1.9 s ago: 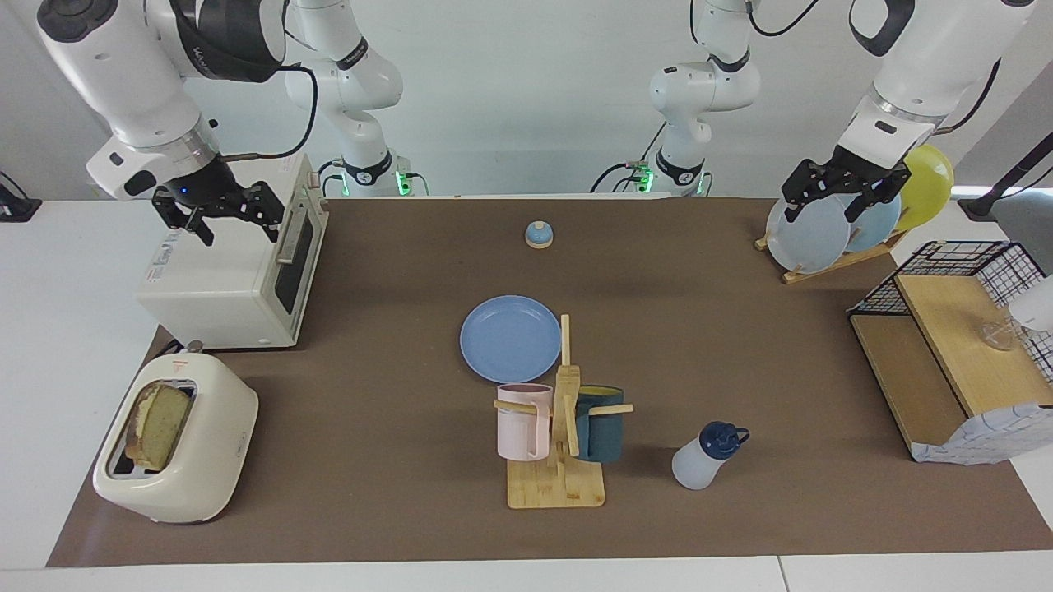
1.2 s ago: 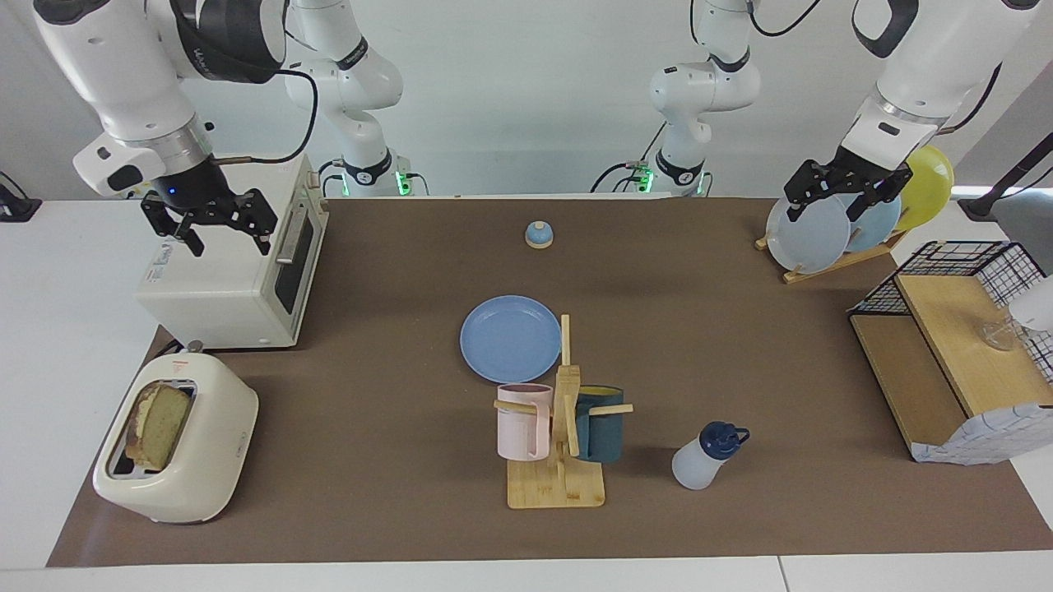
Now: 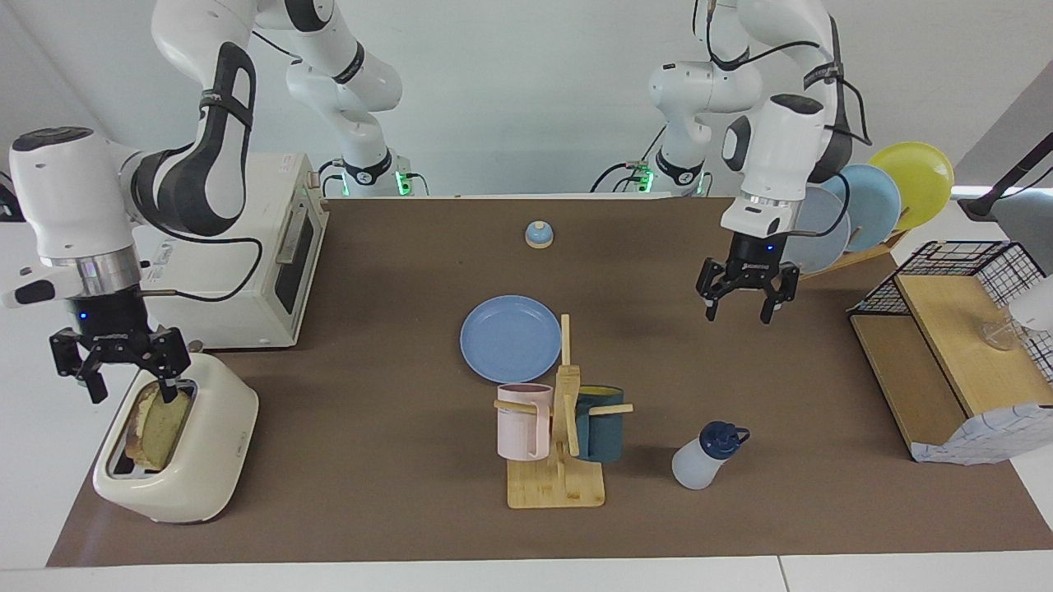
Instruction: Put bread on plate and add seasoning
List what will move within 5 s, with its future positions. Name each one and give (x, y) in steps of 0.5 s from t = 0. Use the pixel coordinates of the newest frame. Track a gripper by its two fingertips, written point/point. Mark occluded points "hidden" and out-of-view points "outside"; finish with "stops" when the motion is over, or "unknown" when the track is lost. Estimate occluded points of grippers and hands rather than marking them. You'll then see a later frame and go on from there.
slice of bread: (158, 429) (158, 429) (168, 409) (204, 347) (354, 305) (468, 306) (524, 311) (517, 317) (507, 317) (504, 321) (491, 327)
seasoning bottle with blue cap: (706, 455) (706, 455) (706, 455) (706, 455) (706, 455) (707, 455) (711, 459) (711, 459) (717, 457) (733, 448) (743, 394)
robot's left gripper: (714, 320)/(765, 322) (681, 381)/(728, 386) (673, 406)/(721, 406) (668, 433)/(718, 433) (678, 452)/(728, 450) (676, 471)/(725, 467) (677, 476)/(727, 472) (683, 479)/(721, 476) (691, 479)/(721, 476) (707, 468)/(735, 466) (716, 407)/(748, 413)
robot's right gripper: (103, 401)/(170, 401) (127, 411)/(161, 410) (161, 381)/(167, 380) (187, 326)/(192, 326) (329, 288)/(334, 287) (463, 285)/(468, 284) (521, 289)/(525, 288) (510, 301)/(514, 300) (498, 301)/(501, 300) (484, 310)/(488, 309) (466, 319)/(469, 318)

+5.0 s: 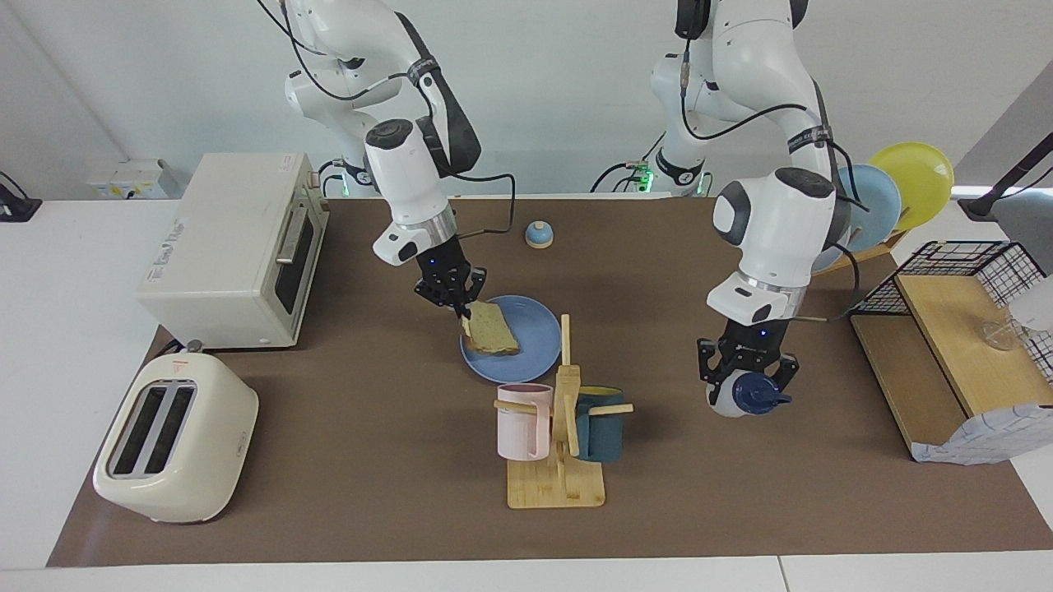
seasoning bottle with blue cap: (744, 393) (725, 323) (683, 262) (658, 239) (651, 234) stops
robot's left gripper: (716, 405)/(748, 411) (703, 330)/(731, 345) (680, 262)/(700, 280) (659, 246)/(674, 265) (649, 242)/(662, 259) stops
robot's right gripper: (465, 319)/(469, 318) (472, 318)/(475, 317) (467, 317)/(484, 315) (452, 308)/(495, 302) (469, 267)/(516, 257) (553, 211)/(597, 199) (596, 197)/(625, 187) (604, 207)/(626, 199) (607, 208)/(625, 202) (608, 208)/(624, 202) (616, 205)/(619, 204)

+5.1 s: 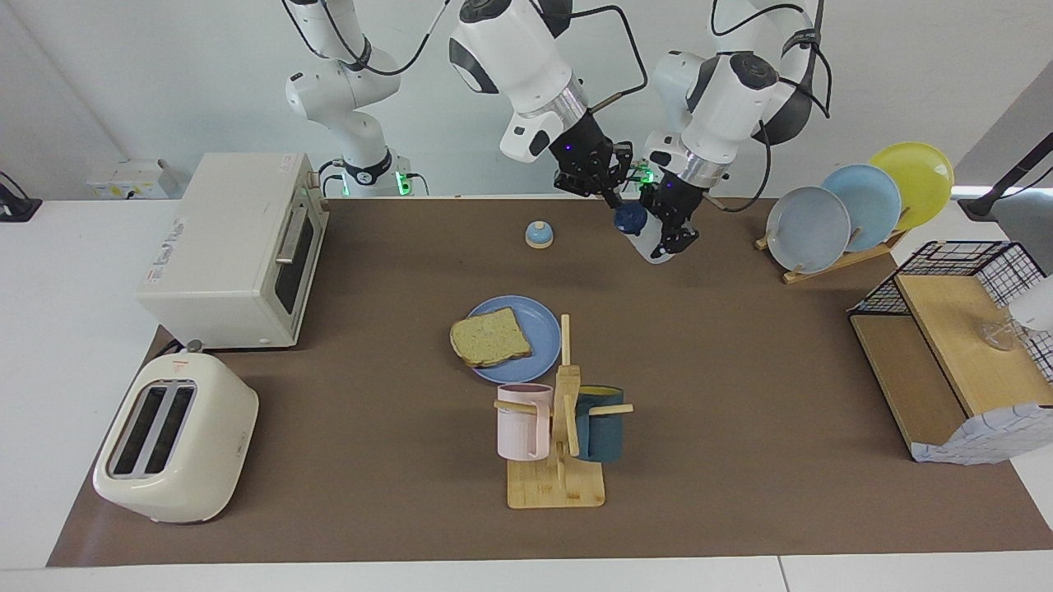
seasoning bottle with blue cap: (647, 232) (647, 232) (645, 232) (638, 235) (614, 266) (592, 280) (578, 296) (580, 312) (581, 317) (559, 316) (566, 317)
robot's left gripper: (642, 239)/(655, 257) (642, 240)/(656, 257) (640, 239)/(653, 256) (635, 238)/(650, 255) (622, 269)/(637, 286) (611, 277)/(623, 293) (599, 301)/(607, 317) (610, 304)/(616, 318) (610, 310)/(613, 325) (584, 310)/(583, 324) (593, 313)/(589, 328)
robot's right gripper: (616, 205)/(619, 204) (616, 207)/(619, 206) (595, 222)/(604, 220) (496, 255)/(545, 244) (335, 225)/(393, 223) (278, 227)/(336, 226) (260, 234)/(319, 235) (255, 234)/(314, 235) (245, 238)/(304, 237) stops

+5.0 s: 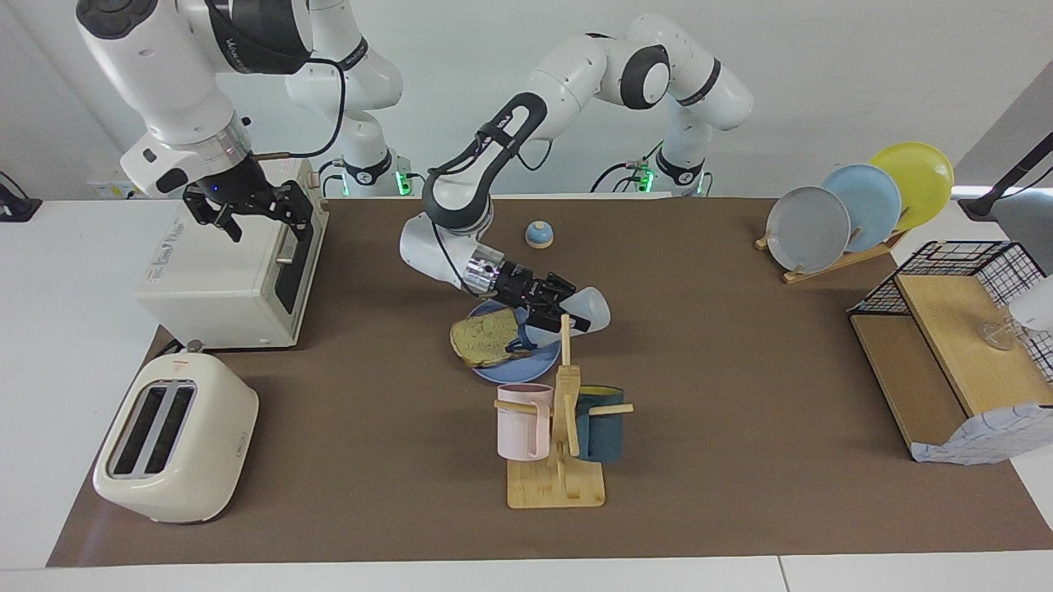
seasoning bottle with blue cap: (566, 317) (576, 320) (554, 308) (576, 321) (592, 319) (644, 317) (711, 332) (725, 371) (718, 385) (690, 396) (682, 396)
robot's left gripper: (594, 313)/(590, 328) (607, 316)/(603, 331) (579, 302)/(573, 316) (604, 317)/(600, 332) (621, 313)/(621, 328) (666, 312)/(679, 325) (709, 331)/(738, 342) (703, 386)/(734, 392) (698, 405)/(728, 409) (673, 416)/(702, 420) (665, 417)/(691, 420)

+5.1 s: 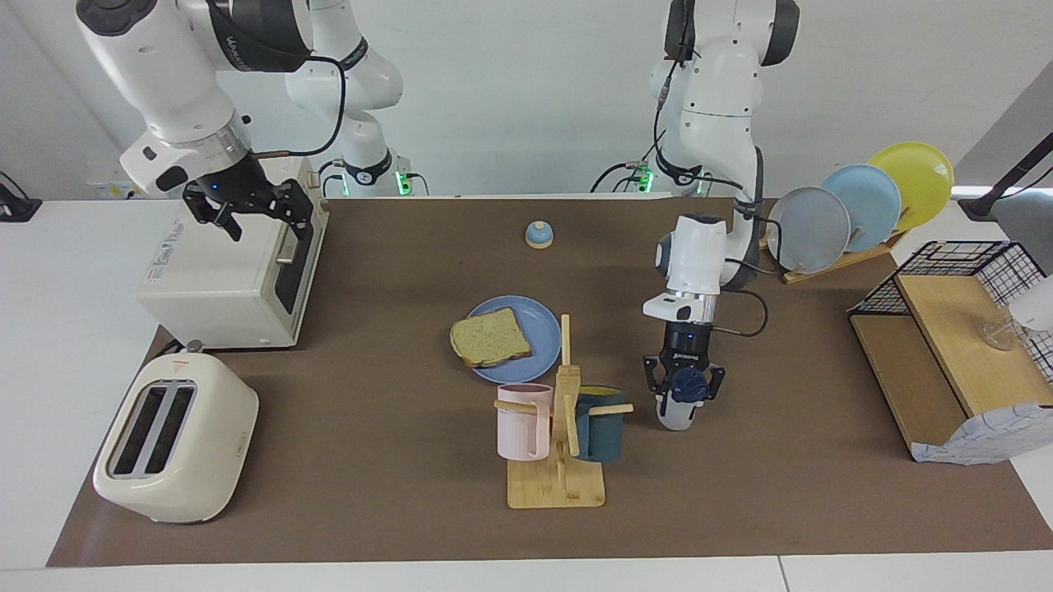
robot's left gripper: (665, 416)/(690, 420) (661, 412)/(696, 416) (657, 406)/(705, 412) (654, 399)/(701, 405) (630, 338)/(676, 348) (647, 252)/(697, 264) (740, 212)/(794, 222) (776, 215)/(833, 224) (806, 207)/(867, 213) (788, 229)/(846, 236) (788, 219)/(846, 223)

